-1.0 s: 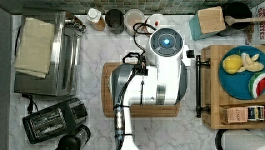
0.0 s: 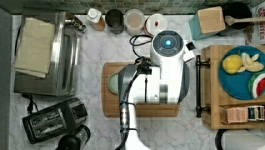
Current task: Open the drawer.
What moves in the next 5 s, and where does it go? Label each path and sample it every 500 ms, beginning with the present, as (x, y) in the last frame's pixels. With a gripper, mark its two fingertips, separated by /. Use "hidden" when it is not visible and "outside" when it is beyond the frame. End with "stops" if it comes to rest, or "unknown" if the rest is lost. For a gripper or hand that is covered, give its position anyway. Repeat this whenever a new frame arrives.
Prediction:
wooden drawer with black handle: (231, 87) (231, 87) (231, 87) (231, 87) (231, 87) (231, 87) (231, 87) (231, 87) (231, 87) (223, 87) (209, 87)
gripper: (174, 75)/(154, 69) (190, 66)/(169, 67) (208, 76)/(188, 75) (214, 87)/(194, 87) (208, 89)/(189, 89) (207, 83)/(188, 82) (204, 82)/(186, 81) (202, 88)/(184, 86) (202, 89)/(184, 86) (193, 88)/(177, 84) (174, 88)/(157, 84)

